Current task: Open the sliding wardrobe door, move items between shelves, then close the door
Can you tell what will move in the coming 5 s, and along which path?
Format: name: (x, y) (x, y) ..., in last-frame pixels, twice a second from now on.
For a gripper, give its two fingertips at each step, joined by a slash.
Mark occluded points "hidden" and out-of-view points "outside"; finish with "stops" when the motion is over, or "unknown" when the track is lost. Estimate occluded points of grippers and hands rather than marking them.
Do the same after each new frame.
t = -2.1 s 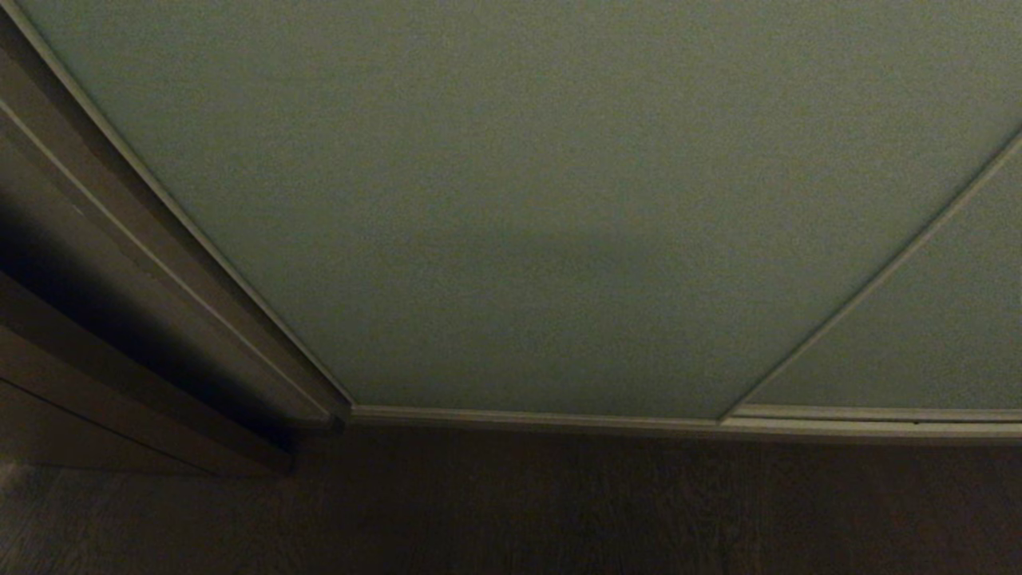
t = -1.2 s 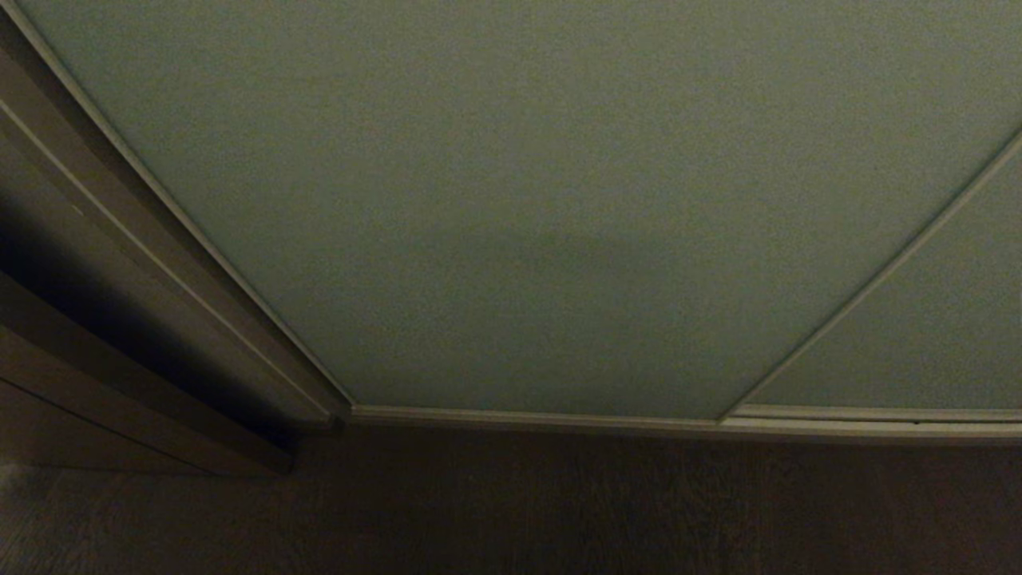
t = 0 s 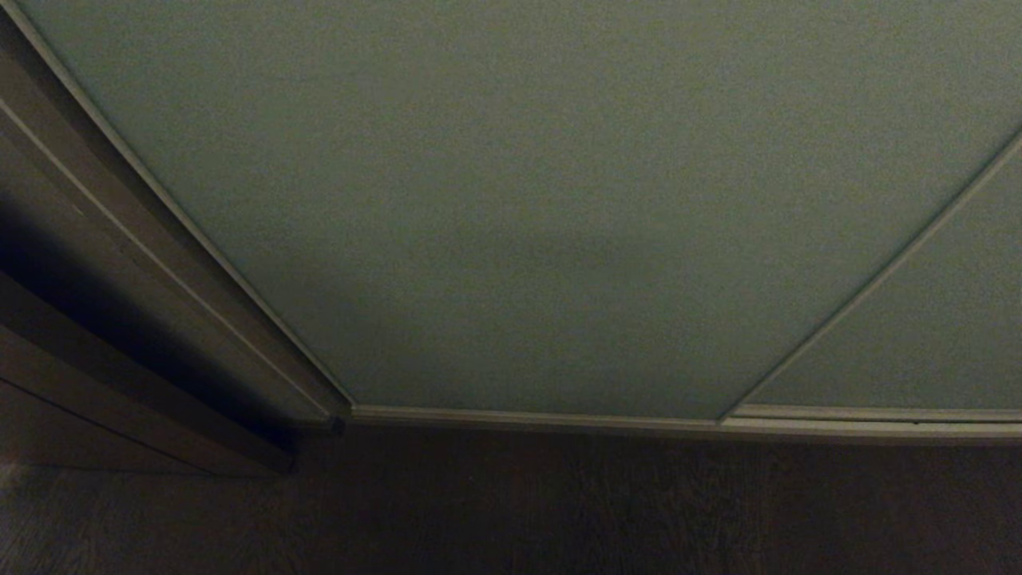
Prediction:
pale green sliding door: (560, 176) (560, 176) (560, 176) (560, 176) (560, 176) (560, 176) (565, 177) (576, 178) (594, 180) (607, 183) (620, 184)

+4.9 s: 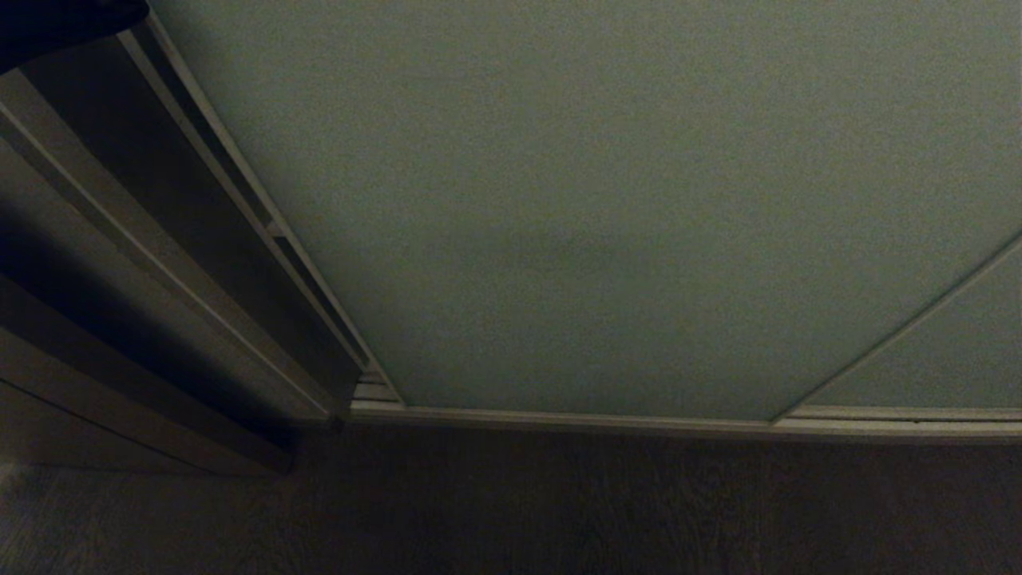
pale green sliding door: (616, 184) (644, 189) (715, 201) (776, 223) (837, 246) (890, 268) (908, 291) (921, 320) (929, 345) (933, 382) (927, 438)
blue and pink plush toy: hidden hidden hidden hidden hidden (562, 157) (562, 157) (562, 157) (563, 161) (547, 178) (497, 216)
robot's left gripper: outside outside outside (186, 133)/(187, 133) (65, 510)/(67, 511) outside outside stops

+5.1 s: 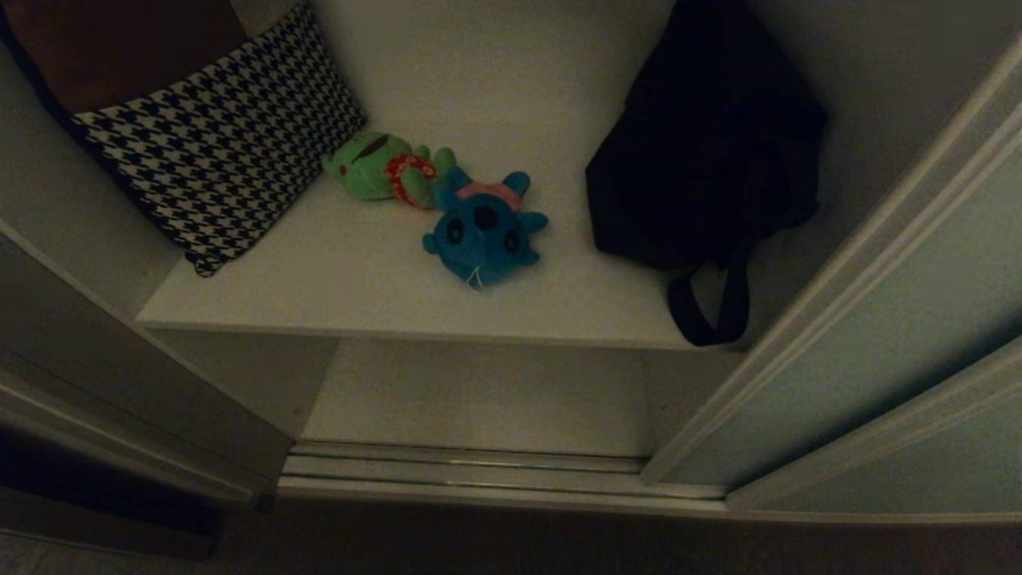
pale green sliding door: (926, 454) (926, 454) (928, 453) (937, 462) (941, 467) stops
blue and pink plush toy: (484, 227) (484, 227) (494, 228) (545, 227) (573, 227) (577, 227) stops
robot's left gripper: outside outside outside outside outside outside outside (276, 106)/(277, 106) (441, 191)/(443, 191) (489, 234)/(502, 229) (488, 241)/(536, 221)

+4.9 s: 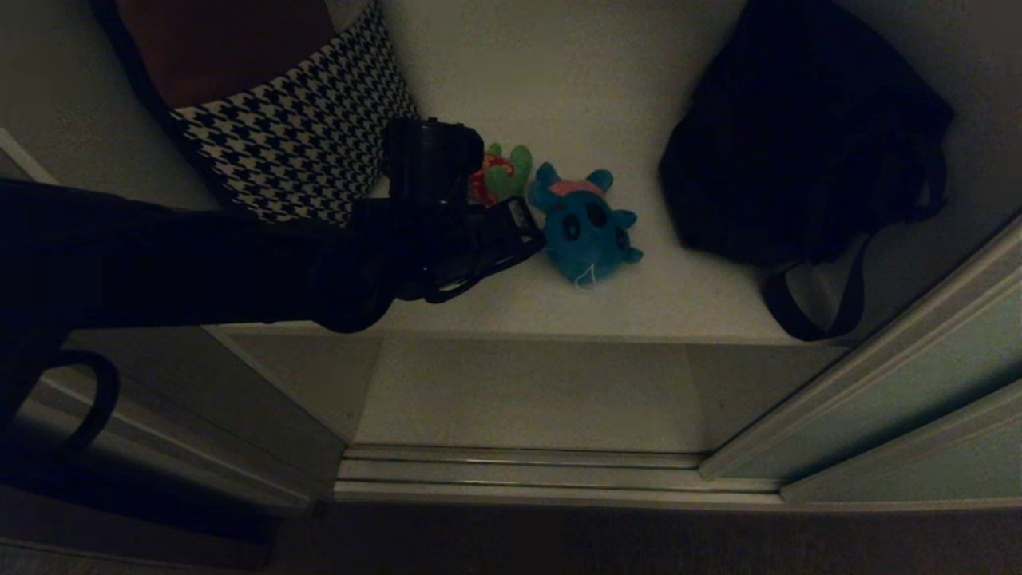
blue and pink plush toy: (583, 224) (579, 225) (581, 225) (581, 225) (559, 211) (518, 184) (403, 176) (105, 240) (12, 399) (25, 469) (56, 500)
robot's left gripper: (490, 241)/(535, 223) (474, 226)/(536, 198) (502, 229)/(572, 198) (524, 249)/(594, 222) (549, 241)/(592, 225) (545, 199)/(557, 195) (391, 201)/(408, 201) (58, 269)/(83, 269) outside outside outside

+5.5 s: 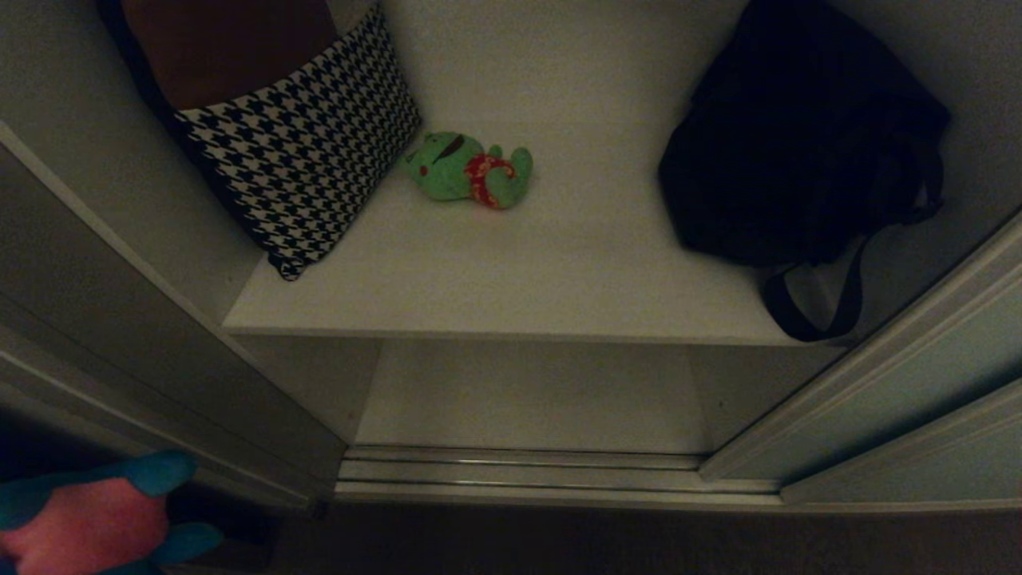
pale green sliding door: (942, 468) (938, 420) (934, 372) (934, 368) (936, 368) (941, 362) (944, 355) (946, 350) stops
blue and pink plush toy: (88, 532) (88, 532) (88, 532) (88, 532) (88, 532) (88, 532) (88, 532) (81, 530) (80, 523) (180, 501) (338, 425)
robot's left gripper: outside outside outside outside outside outside outside outside outside (126, 553)/(141, 559) (308, 433)/(318, 435)

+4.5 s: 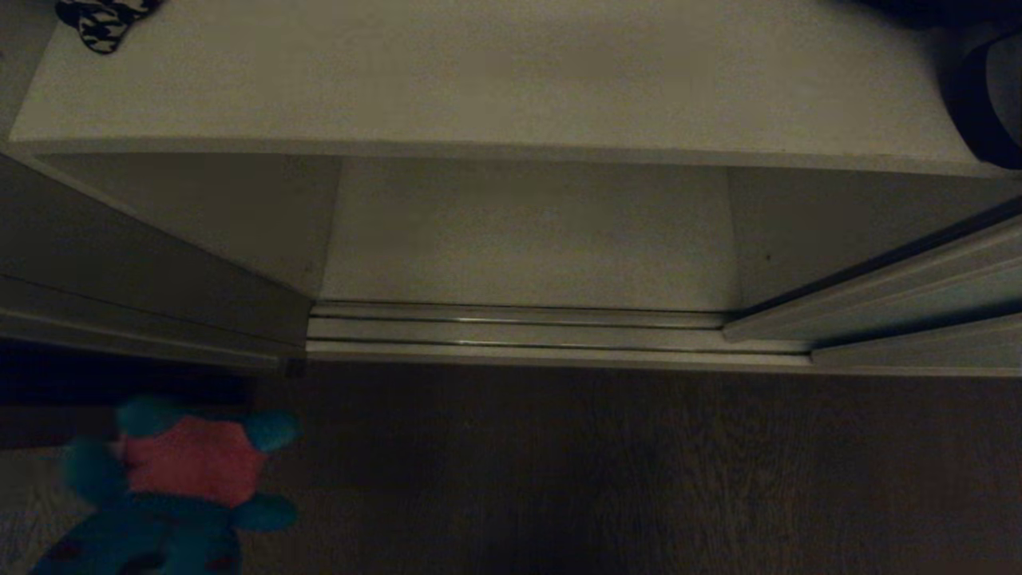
blue and pink plush toy: (169, 506) (328, 430) (399, 315) (408, 275) (409, 247) (410, 224) (405, 219) (404, 222) (403, 223) (400, 225) (396, 228)
robot's left gripper: (111, 564)/(127, 570) (299, 443)/(309, 445) (378, 317)/(387, 316) (399, 268)/(407, 267) (399, 253)/(408, 252) (397, 243)/(405, 242) (395, 245)/(403, 243) (385, 246)/(414, 239) (372, 244)/(419, 235) (360, 243)/(414, 233) (361, 265)/(377, 264)

